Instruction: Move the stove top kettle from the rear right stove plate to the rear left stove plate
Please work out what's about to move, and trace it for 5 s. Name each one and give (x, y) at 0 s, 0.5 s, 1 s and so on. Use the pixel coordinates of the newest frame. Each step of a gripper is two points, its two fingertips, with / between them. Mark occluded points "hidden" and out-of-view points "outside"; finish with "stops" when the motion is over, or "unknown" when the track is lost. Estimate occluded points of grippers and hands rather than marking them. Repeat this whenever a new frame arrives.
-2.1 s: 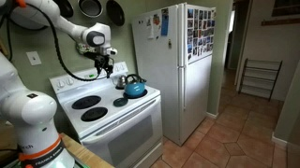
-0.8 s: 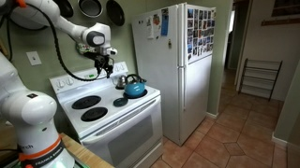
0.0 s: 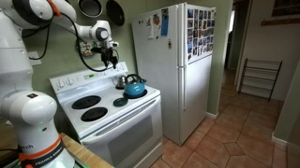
gripper: (115, 69)/(107, 67) (115, 64)/(106, 64) (115, 64)/(107, 64) (116, 66)/(108, 65) (116, 73)/(109, 71) (117, 78)/(113, 74) (118, 78)/(112, 75) (122, 78)/(114, 78) (122, 75)/(115, 75) (123, 74)/(116, 75) (124, 74)/(117, 74)

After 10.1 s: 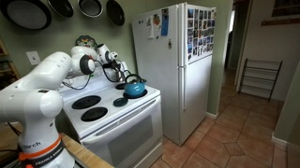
silver gooseneck kettle: (119, 76) (117, 75) (113, 75) (108, 74) (103, 75) (98, 78) (96, 80) (94, 83) (91, 87) (87, 89) (86, 91)
gripper: (120, 70)/(117, 71) (118, 69)/(115, 70) (114, 69)/(111, 69) (110, 68)/(107, 68) (104, 68)/(100, 68) (98, 71)/(94, 72) (98, 72)/(94, 72) (97, 75)/(92, 76) (91, 80)/(86, 80) (88, 81)/(84, 82) (87, 83)/(82, 84)

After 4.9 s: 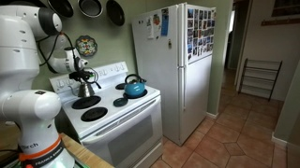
silver gooseneck kettle: (86, 90) (86, 93) (86, 94) (86, 95) stops
gripper: (87, 82)/(82, 83) (87, 85)/(83, 86) (87, 86)/(83, 87) (87, 88)/(82, 89) (86, 88)/(82, 89) (86, 88)/(81, 89) (85, 89)/(81, 90) (85, 89)/(77, 91) (87, 86)/(77, 88) (90, 78)/(80, 78) (83, 73)/(71, 72)

